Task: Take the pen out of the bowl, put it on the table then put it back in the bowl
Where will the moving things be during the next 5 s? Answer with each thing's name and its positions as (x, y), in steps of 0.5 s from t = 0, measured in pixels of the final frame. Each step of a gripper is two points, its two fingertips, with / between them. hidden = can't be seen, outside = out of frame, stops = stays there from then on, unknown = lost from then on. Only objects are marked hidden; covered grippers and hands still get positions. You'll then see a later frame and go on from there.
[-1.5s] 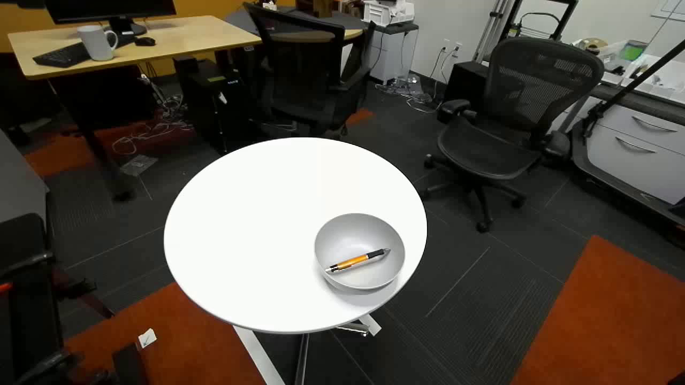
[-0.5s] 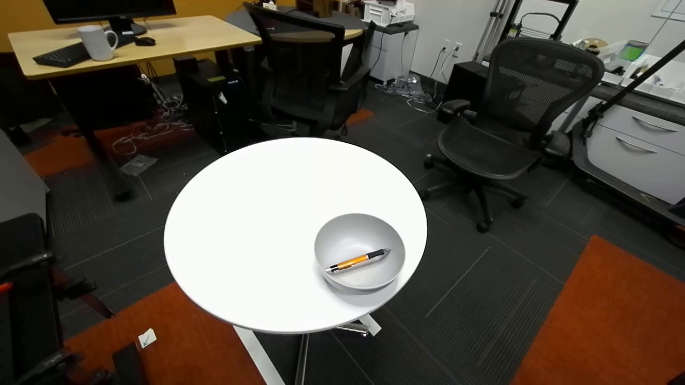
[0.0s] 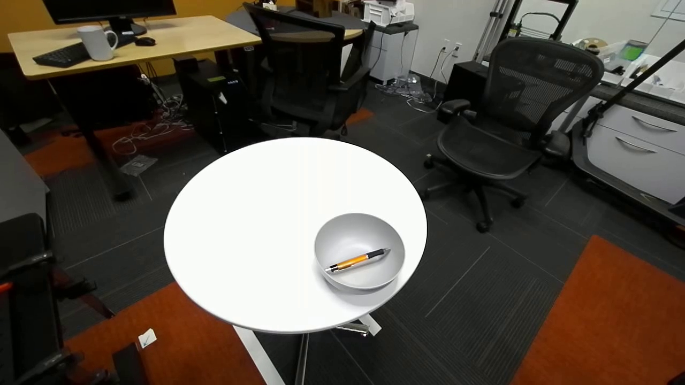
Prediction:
gripper: outside outside (294, 73)/(249, 49) (341, 143)/(301, 106) (349, 206)/(321, 163) (370, 254)/(345, 206) (372, 253)/(347, 206) (387, 265)/(362, 221) (389, 268)/(365, 229) stops

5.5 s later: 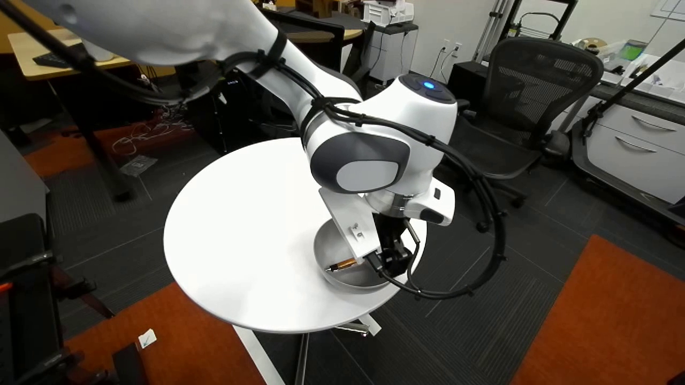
orange and black pen: (358, 261) (358, 262) (358, 263) (354, 246) (350, 226) (337, 207) (317, 194) (316, 199) (317, 207) (318, 214) (318, 215)
gripper: (384, 274)/(365, 243) (386, 265)/(379, 255) (379, 261)/(376, 256) (377, 241)/(374, 237) (378, 220)/(375, 217) (359, 199)/(356, 197) (336, 183)/(333, 182) (328, 190)/(324, 189) (333, 201)/(324, 200) (342, 191)/(314, 191) (336, 178)/(303, 178)

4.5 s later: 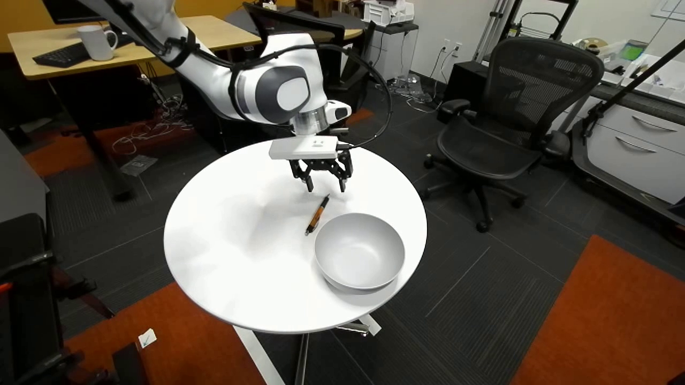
orange and black pen: (318, 215) (318, 215) (318, 215) (318, 215) (318, 215) (318, 215) (318, 215) (321, 215) (328, 215) (326, 214) (326, 188)
gripper: (342, 189)/(313, 190) (335, 178)/(302, 178) (322, 182)/(286, 179) (323, 184)/(286, 181) (336, 189)/(298, 186) (341, 197)/(303, 193) (344, 205)/(307, 201) (345, 209)/(310, 204) (339, 212)/(322, 209) (332, 207)/(327, 206) (331, 181)/(326, 181)

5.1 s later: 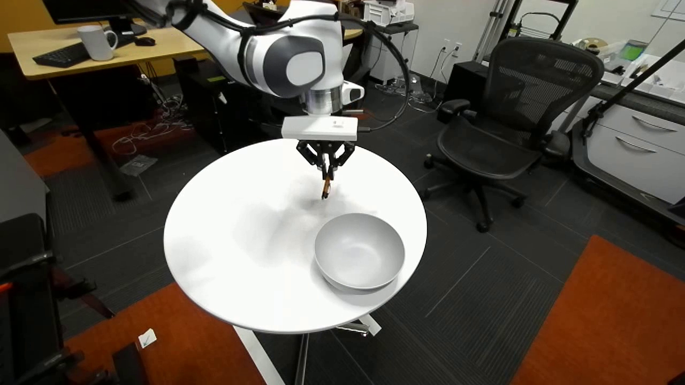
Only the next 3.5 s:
orange and black pen: (326, 184) (335, 178) (342, 176) (342, 196) (343, 214) (346, 232) (352, 241) (353, 256)
gripper: (332, 178)/(326, 178) (344, 162)/(339, 162) (353, 165)/(347, 165) (356, 183)/(350, 182) (362, 199)/(356, 196) (364, 220)/(358, 216) (371, 229)/(365, 224) (387, 231)/(362, 214)

